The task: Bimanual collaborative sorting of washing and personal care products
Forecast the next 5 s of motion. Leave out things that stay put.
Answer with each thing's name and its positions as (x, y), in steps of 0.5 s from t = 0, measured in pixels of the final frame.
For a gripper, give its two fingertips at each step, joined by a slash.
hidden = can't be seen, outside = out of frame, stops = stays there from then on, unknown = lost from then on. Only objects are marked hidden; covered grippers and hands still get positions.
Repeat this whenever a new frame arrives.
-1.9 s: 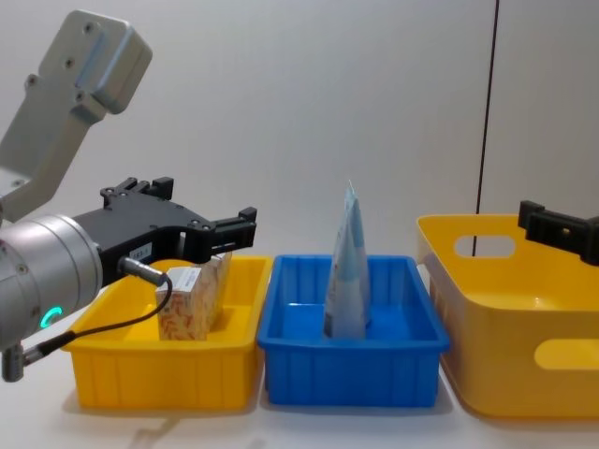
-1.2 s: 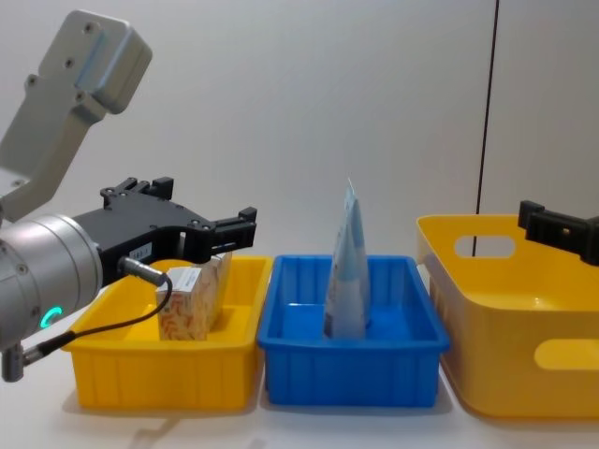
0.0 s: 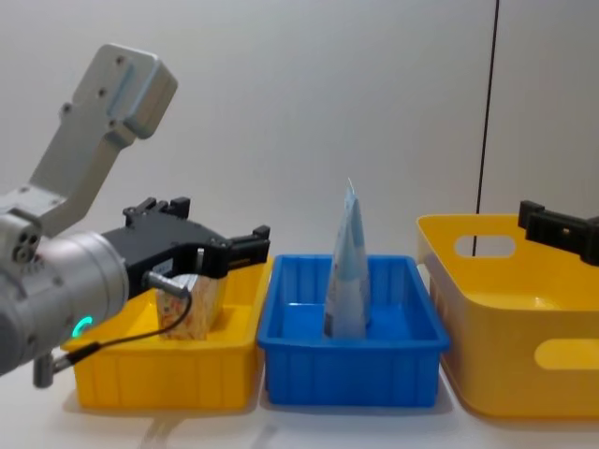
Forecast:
left gripper: (183, 205)/(263, 235) (169, 161)/(250, 181) (163, 164)/(243, 177) (156, 168)/(237, 173) (150, 171)/(230, 169) (152, 196)/(234, 194) (155, 221)/(237, 219) (155, 243)/(238, 242) (146, 258)/(227, 257) (136, 273)/(217, 272) (129, 282)/(211, 280)

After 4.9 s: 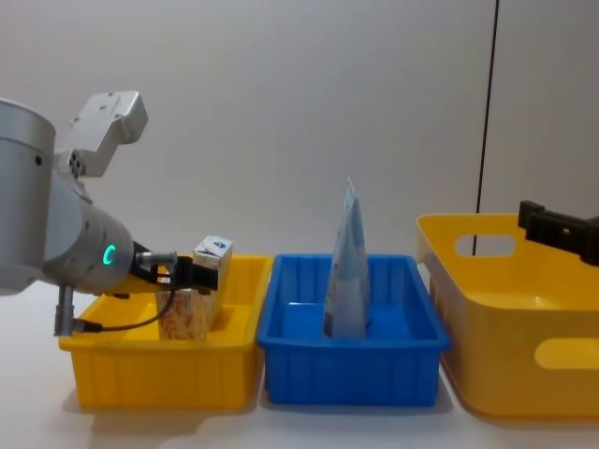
white box with red leaf pattern: (183, 313) (183, 313) (183, 313) (179, 313) (171, 314) (157, 296) (139, 258) (158, 190) (183, 139) (225, 134) (285, 152)
left gripper: (128, 282)/(211, 280) (134, 285)/(215, 283) (134, 292)/(212, 289) (144, 294)/(201, 293) (144, 297)/(189, 297) (134, 280)/(174, 281) (116, 238)/(157, 241) (137, 169)/(174, 177) (166, 118)/(197, 128) (212, 109)/(239, 122) (274, 121)/(295, 137)

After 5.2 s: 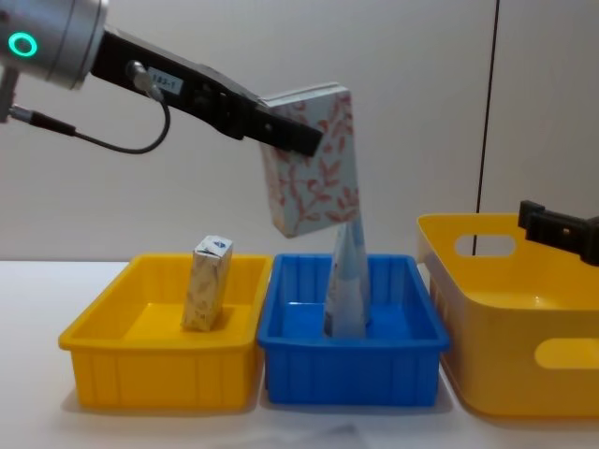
white box with red leaf pattern: (310, 160) (367, 191) (367, 213) (340, 229) (327, 232) (322, 233) stops
left gripper: (299, 126)/(318, 143) (358, 155)/(373, 174) (358, 176)/(371, 195) (330, 191)/(343, 211) (317, 195)/(328, 215) (313, 195)/(324, 215) stops
right gripper: (524, 214)/(597, 199) (524, 214)/(597, 199) (524, 214)/(597, 199) (524, 214)/(597, 199) (524, 214)/(597, 199) (516, 199)/(597, 186) (495, 181)/(564, 160) (479, 189)/(529, 166) (468, 211)/(502, 190) (451, 228)/(471, 201) (428, 244)/(439, 207)

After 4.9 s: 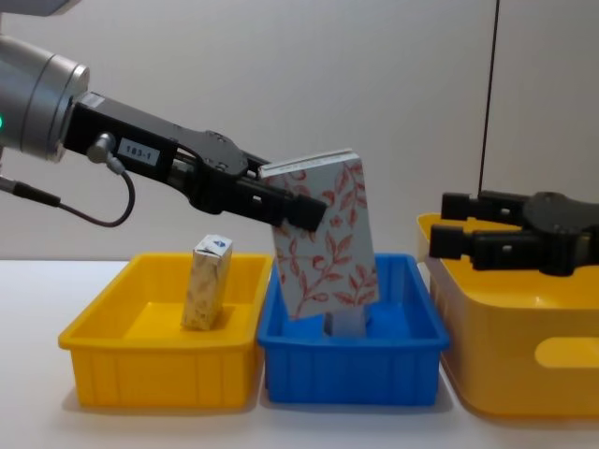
white box with red leaf pattern: (320, 234) (320, 234) (320, 234) (320, 234) (320, 234) (322, 231) (326, 225) (330, 219) (358, 216) (422, 204) (484, 176)
left gripper: (311, 195)/(322, 216) (311, 195)/(322, 216) (311, 195)/(322, 216) (311, 195)/(322, 216) (311, 195)/(322, 216) (310, 194)/(322, 218) (308, 191)/(323, 222) (306, 187)/(324, 226) stops
right gripper: (433, 241)/(445, 206) (407, 255)/(415, 214) (380, 268)/(385, 223) (352, 277)/(359, 226) (327, 283)/(336, 230) (313, 281)/(324, 233) (314, 273)/(323, 233) (315, 264)/(323, 234) (342, 260)/(349, 233) (404, 246)/(413, 222) (461, 214)/(476, 195)

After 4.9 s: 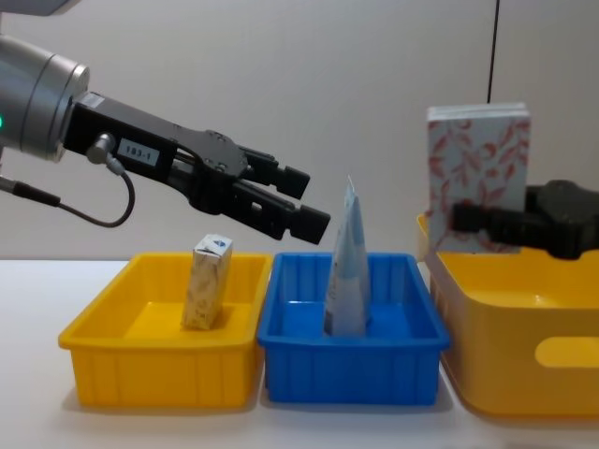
white box with red leaf pattern: (477, 179) (511, 166) (535, 162) (532, 172) (519, 196) (510, 239) (503, 273) hidden (513, 352) stops
right gripper: (454, 217)/(468, 197) (489, 200)/(510, 185) (514, 192)/(542, 181) (513, 198)/(545, 190) (502, 203)/(537, 194) (490, 204)/(530, 194) (479, 204)/(527, 191) (471, 194)/(538, 178) (466, 174)/(534, 160) (467, 166)/(540, 158) (463, 182)/(547, 179)

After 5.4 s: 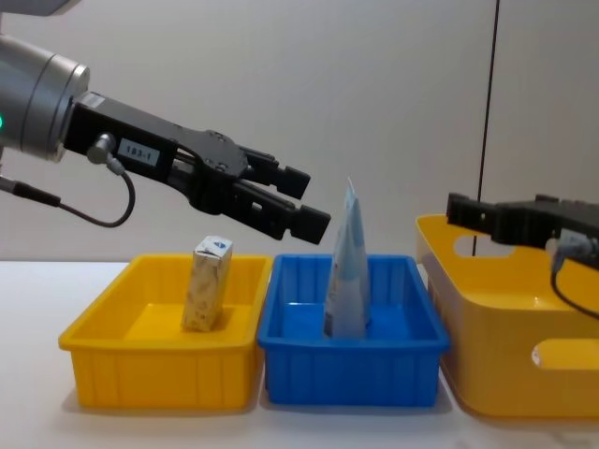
light blue refill pouch: (347, 279) (347, 279) (347, 279) (347, 279) (347, 279) (347, 279) (347, 279) (347, 279) (348, 279) (351, 279) (366, 274)
right gripper: (451, 209)/(541, 205) (423, 245)/(509, 234) (383, 269)/(459, 249) (351, 267)/(422, 244) (331, 262)/(399, 239) (318, 257)/(385, 233) (307, 255)/(376, 228) (304, 253)/(372, 227) (316, 247)/(368, 228) (337, 237)/(360, 231) (359, 227)/(375, 223)

